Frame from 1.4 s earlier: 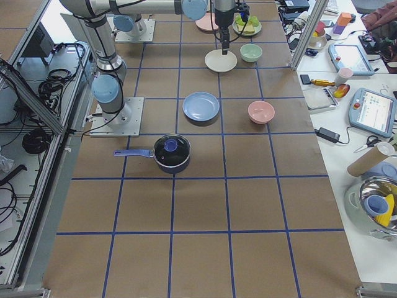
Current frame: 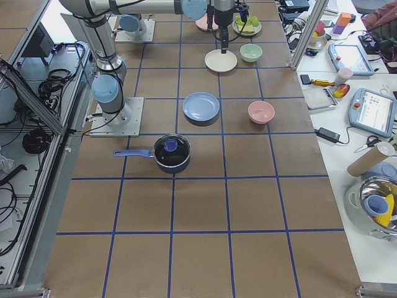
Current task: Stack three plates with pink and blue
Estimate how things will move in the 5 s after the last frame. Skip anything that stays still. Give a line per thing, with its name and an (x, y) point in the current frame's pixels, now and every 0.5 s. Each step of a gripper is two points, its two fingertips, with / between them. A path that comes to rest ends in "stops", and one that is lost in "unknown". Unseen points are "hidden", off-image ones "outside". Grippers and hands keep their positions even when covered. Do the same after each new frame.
pink plate: (210, 23) (209, 24) (212, 24) (216, 24) (218, 34) (221, 44) (222, 52) (222, 56) (221, 59) hidden hidden
blue plate: (201, 106) (201, 106) (201, 106) (201, 106) (201, 106) (201, 106) (201, 106) (201, 106) (203, 105) (213, 96) (223, 88)
left gripper: (224, 54)/(224, 51) (223, 54)/(223, 51) (223, 59)/(223, 55) (223, 64)/(223, 60) (216, 86)/(216, 82) (208, 109)/(209, 105) (203, 123)/(204, 118) (202, 123)/(203, 120) (203, 122)/(204, 119) (212, 112)/(213, 109) (222, 102)/(222, 100)
right gripper: (210, 31)/(210, 29) (209, 32)/(209, 30) (212, 33)/(212, 31) (216, 33)/(216, 31) (219, 42)/(219, 40) (221, 52)/(221, 51) (222, 58)/(222, 56) (222, 58)/(222, 56) (221, 58)/(221, 55) outside outside

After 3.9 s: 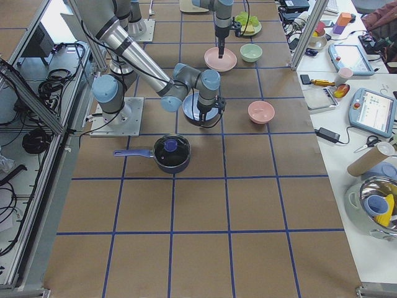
blue plate: (201, 106) (211, 98) (221, 89) (227, 76) (228, 59) (226, 56) (223, 57) stops
left gripper: (202, 124)/(202, 120) (211, 114)/(211, 111) (220, 104)/(221, 102) (225, 89)/(225, 87) (225, 69)/(225, 68) (222, 66)/(223, 64) (220, 67)/(220, 64) (218, 67)/(219, 63) (220, 63)/(220, 60) (222, 59)/(222, 56) (222, 55)/(222, 52)

